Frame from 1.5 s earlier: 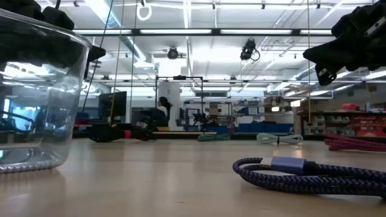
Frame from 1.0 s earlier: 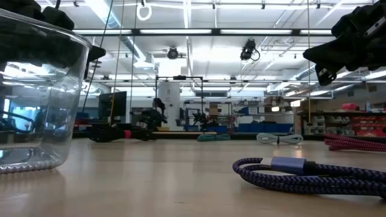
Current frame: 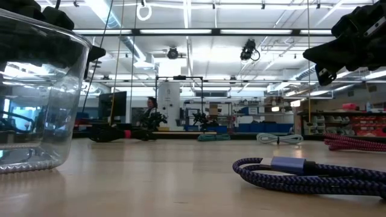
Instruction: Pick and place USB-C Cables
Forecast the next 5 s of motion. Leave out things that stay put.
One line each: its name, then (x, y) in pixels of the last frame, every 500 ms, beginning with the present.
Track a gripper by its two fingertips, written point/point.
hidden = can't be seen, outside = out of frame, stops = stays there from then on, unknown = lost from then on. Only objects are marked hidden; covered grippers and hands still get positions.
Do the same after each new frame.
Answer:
red braided cable: (361, 143) (361, 143) (361, 143) (361, 143) (361, 143) (361, 143) (361, 143) (361, 143) (363, 143) (314, 106) (217, 35)
robot's left gripper: (102, 53)/(102, 53) (102, 53)/(102, 53) (105, 46)/(105, 46) (102, 18)/(102, 18) outside (140, 31)/(144, 31) (135, 24)/(140, 24) (137, 16)/(142, 16) (137, 18)/(141, 18) (133, 22)/(139, 23) (122, 16)/(126, 14)
robot's right gripper: (304, 54)/(303, 56) (303, 41)/(302, 43) (304, 32)/(302, 34) (301, 26)/(300, 28) outside/(286, 1) (321, 77)/(319, 77) (371, 101)/(368, 101) (383, 137)/(377, 130) outside (312, 112)/(312, 113) (192, 1)/(192, 2)

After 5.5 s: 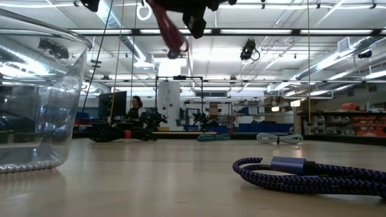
red braided cable: (167, 25) (151, 19) (150, 18) (143, 20) (135, 23) (110, 26) (36, 30) (14, 63) (24, 123) (29, 145) (29, 145)
robot's left gripper: outside outside outside outside outside outside outside (27, 41)/(10, 34) (53, 51)/(19, 45) (83, 53)/(61, 52) (84, 52)/(64, 48)
robot's right gripper: (156, 3)/(156, 4) outside outside outside (151, 8)/(152, 10) (208, 78)/(209, 71) (245, 103)/(246, 98) (256, 113)/(259, 112) (273, 127)/(274, 125) (277, 131)/(276, 130) (285, 145)/(284, 143)

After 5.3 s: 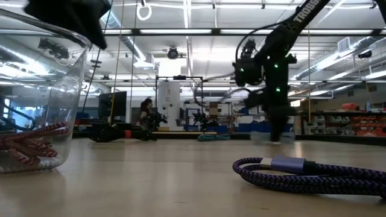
white cable: (273, 138) (220, 53) (188, 2) hidden (153, 10) (154, 9) (153, 5) (151, 2) (151, 2) (151, 2) (149, 9)
robot's left gripper: (103, 48)/(89, 47) outside outside outside outside outside outside outside outside outside outside
robot's right gripper: (275, 140)/(275, 140) (209, 63)/(209, 63) outside outside outside (149, 4)/(149, 4) outside outside outside outside outside

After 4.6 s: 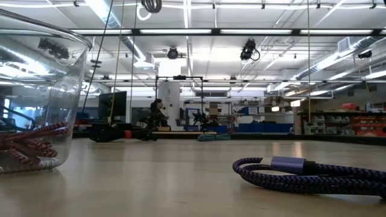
white cable: (152, 4) (148, 10) (128, 14) hidden hidden hidden (7, 78) (5, 154) stops
robot's left gripper: outside outside outside outside outside outside (12, 21)/outside (82, 20)/(63, 23) outside outside outside
robot's right gripper: outside (151, 3)/(153, 5) (166, 33)/(168, 33) (172, 45)/(175, 45) (172, 44)/(174, 45) (171, 44)/(174, 44) (174, 46)/(177, 46) (187, 67)/(189, 65) (215, 112)/(213, 109) (215, 134)/(212, 130) (219, 140)/(216, 137)

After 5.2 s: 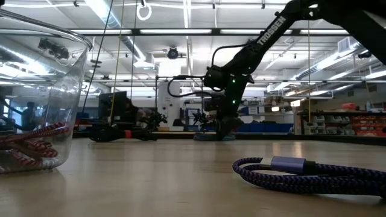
teal cable: (214, 137) (188, 71) (162, 6) (148, 16) (148, 21) (139, 26) (101, 21) hidden hidden hidden hidden
robot's left gripper: outside outside outside outside outside outside outside outside (31, 10)/outside outside (99, 11)/(76, 4)
robot's right gripper: (219, 141)/(218, 139) (192, 76)/(192, 76) outside outside outside (152, 13)/(152, 14) (234, 64)/(231, 69) (244, 55)/(240, 62) (247, 54)/(244, 62) (327, 6)/(319, 24) (357, 42)/(331, 70)

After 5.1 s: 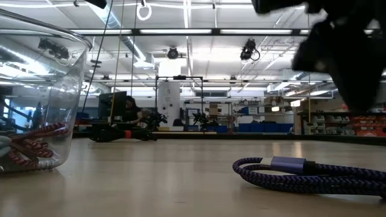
purple braided cable: (317, 177) (323, 188) (324, 181) (244, 72) hidden hidden hidden hidden (69, 4) hidden (7, 86)
robot's left gripper: (97, 6)/outside outside outside outside outside outside outside outside outside outside outside
robot's right gripper: outside/(360, 102) outside outside (270, 98)/(270, 99) outside outside outside outside (164, 1)/(164, 10) (161, 15)/(164, 23) (159, 20)/(163, 27)

